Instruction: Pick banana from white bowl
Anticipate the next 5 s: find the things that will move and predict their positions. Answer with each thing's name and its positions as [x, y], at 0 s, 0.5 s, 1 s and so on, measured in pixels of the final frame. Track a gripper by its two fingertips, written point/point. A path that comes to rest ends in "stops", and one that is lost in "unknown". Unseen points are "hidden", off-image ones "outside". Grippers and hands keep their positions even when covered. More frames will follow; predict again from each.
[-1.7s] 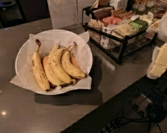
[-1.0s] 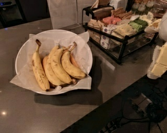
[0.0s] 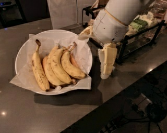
robot gripper with cream fingers: [79, 38]/[104, 78] [59, 41]/[90, 79] [51, 42]/[82, 81] [49, 47]/[77, 81] [55, 59]/[67, 75] [52, 54]/[71, 78] [52, 51]/[74, 81] [57, 51]/[76, 84] [65, 53]/[80, 87] [70, 53]/[84, 88] [74, 51]/[84, 84]

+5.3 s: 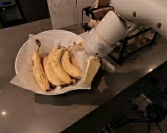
robot gripper with cream fingers: [73, 50]/[85, 86] [69, 52]/[76, 82] [65, 52]/[69, 80] [64, 53]/[69, 83] [73, 56]/[75, 87] [81, 59]/[82, 91] [81, 59]/[82, 93] [73, 53]/[75, 89] [70, 53]/[73, 86] [71, 57]/[73, 84] [71, 62]/[73, 85]

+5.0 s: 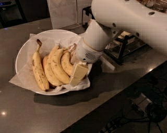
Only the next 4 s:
curved yellow banana: [71, 66] [71, 66] [69, 61] [67, 55] [67, 51] [69, 49] [73, 49] [81, 49] [88, 49]
long spotted yellow banana: [60, 66] [59, 66] [57, 63] [55, 62] [57, 62] [58, 63] [57, 63] [59, 62] [61, 61]
robot gripper with cream fingers: [71, 62]/[73, 85] [72, 63]/[74, 83] [73, 60]/[74, 77] [73, 54]/[74, 71] [72, 48]/[72, 64] [74, 42]/[73, 59] [82, 39]/[79, 57] [91, 38]/[88, 59] [100, 38]/[97, 61]

